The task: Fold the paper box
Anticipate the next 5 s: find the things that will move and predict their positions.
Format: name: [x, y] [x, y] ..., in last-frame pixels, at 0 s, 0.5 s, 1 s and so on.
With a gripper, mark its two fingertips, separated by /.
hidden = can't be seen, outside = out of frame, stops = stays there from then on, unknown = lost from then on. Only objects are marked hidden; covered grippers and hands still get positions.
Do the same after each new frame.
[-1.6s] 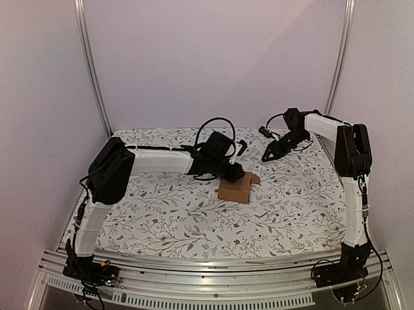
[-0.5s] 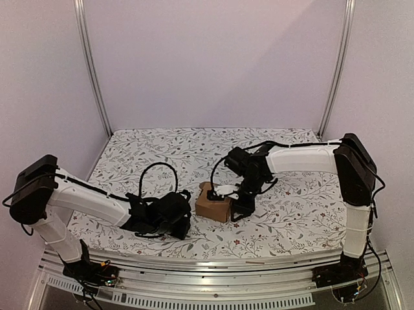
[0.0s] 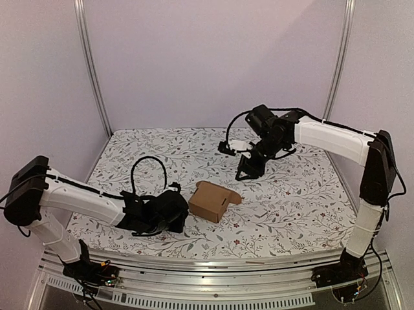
brown paper box: [212, 201] [211, 208] [209, 214] [205, 218] stops
robot's left gripper: [174, 217]/[184, 218] [183, 219]/[192, 221] [175, 202]/[184, 203] [175, 181]/[184, 183] [186, 204]/[193, 207] [196, 207]/[204, 209] [196, 205]/[204, 207] [199, 203]/[206, 205] [201, 203]/[208, 204] [204, 202]/[211, 203] [205, 202]/[212, 203]
robot's right gripper: [236, 180]/[238, 172] [228, 185]/[231, 180] [220, 221]/[221, 213] [235, 185]/[245, 168] [233, 198]/[236, 187] [231, 207]/[233, 201] [233, 216]/[233, 211] [228, 231]/[226, 223] [227, 237]/[225, 228] [222, 243]/[220, 233] [215, 242]/[212, 233]

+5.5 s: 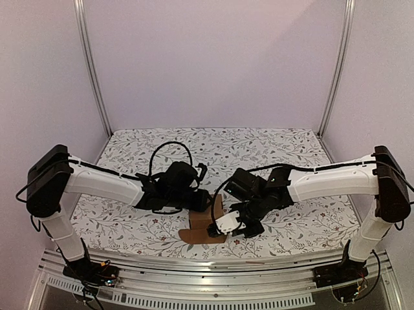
brown paper box: [206, 220] [208, 219] [208, 218] [204, 217] [200, 215] [196, 214] stops
robot's left gripper: [205, 202]/[212, 203] [207, 202]/[214, 203] [210, 202]/[216, 203] [168, 199]/[181, 199] [152, 235]/[166, 230] [171, 228]/[181, 223] [175, 224]/[183, 220] [181, 228]/[190, 225] [173, 221]/[183, 218] [155, 212]/[155, 212] [166, 224]/[166, 224]
robot's right gripper: [233, 234]/[232, 231] [227, 230]/[226, 227] [221, 235]/[220, 232] [217, 233]/[216, 230] [209, 230]/[209, 228] [209, 230]/[208, 228] [208, 230]/[207, 227] stops

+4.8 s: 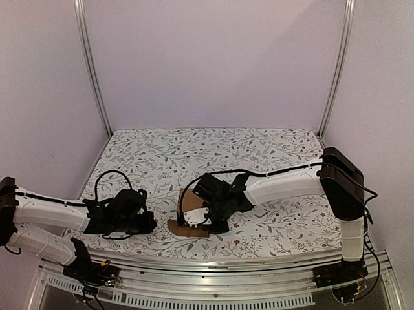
robot's left gripper: [156, 224]/[156, 224] [175, 224]/[175, 224] [177, 219]/[177, 219] [170, 209]/[171, 209] [163, 227]/[163, 227] [171, 222]/[171, 222] [178, 222]/[178, 222] [184, 224]/[184, 224] stops

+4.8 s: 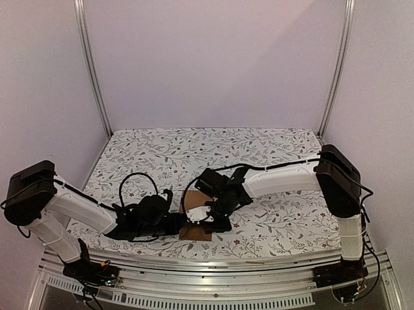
brown paper box: [196, 214] [196, 215] [194, 214] [191, 213] [189, 211] [195, 212] [196, 212] [200, 211] [201, 211] [201, 211] [202, 208]
robot's left gripper: [185, 224]/[185, 224] [184, 226]/[184, 226] [197, 235]/[197, 234] [185, 230]/[185, 230] [150, 233]/[150, 233] [162, 236]/[162, 236] [179, 233]/[179, 233] [194, 231]/[194, 231] [199, 230]/[199, 230] [201, 230]/[201, 230] [208, 215]/[208, 215]
robot's right gripper: [208, 233]/[208, 230] [209, 234]/[209, 231] [207, 231]/[207, 228] [205, 228]/[205, 226] [204, 227]/[205, 224] [217, 225]/[218, 217] [210, 197]/[211, 186] [208, 205]/[209, 196] [207, 205]/[208, 196] [208, 205]/[210, 196] [220, 178]/[224, 168]

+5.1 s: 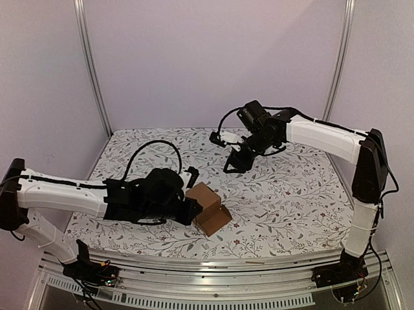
brown paper box: [202, 207] [202, 207] [201, 211] [205, 209] [205, 209] [205, 209] [206, 209] [210, 211] [215, 211] [219, 211] [220, 212]
robot's left gripper: [200, 209]/[203, 210] [158, 215]/[170, 214] [172, 209]/[183, 208] [183, 177]/[192, 176] [175, 203]/[184, 205] [174, 219]/[183, 221] [180, 223]/[183, 224] [186, 220]/[186, 220] [190, 216]/[190, 216] [194, 216]/[194, 216] [195, 215]/[195, 216]
robot's right gripper: [225, 171]/[229, 162] [236, 202]/[239, 194] [222, 238]/[222, 229] [217, 240]/[217, 229] [221, 160]/[227, 150] [223, 190]/[228, 182] [224, 197]/[228, 191] [231, 209]/[235, 204] [231, 188]/[236, 178] [230, 197]/[236, 189] [229, 200]/[234, 192]

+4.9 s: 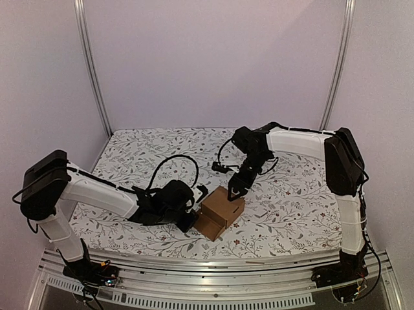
robot's right gripper: [229, 200]/[234, 192] [229, 201]/[233, 194] [228, 203]/[232, 195] [227, 205]/[230, 198] [226, 207]/[230, 199] [234, 200]/[239, 187] [245, 173]/[251, 152] [243, 225]/[235, 202] [233, 227]/[225, 207] [230, 223]/[225, 208] [230, 221]/[225, 208]

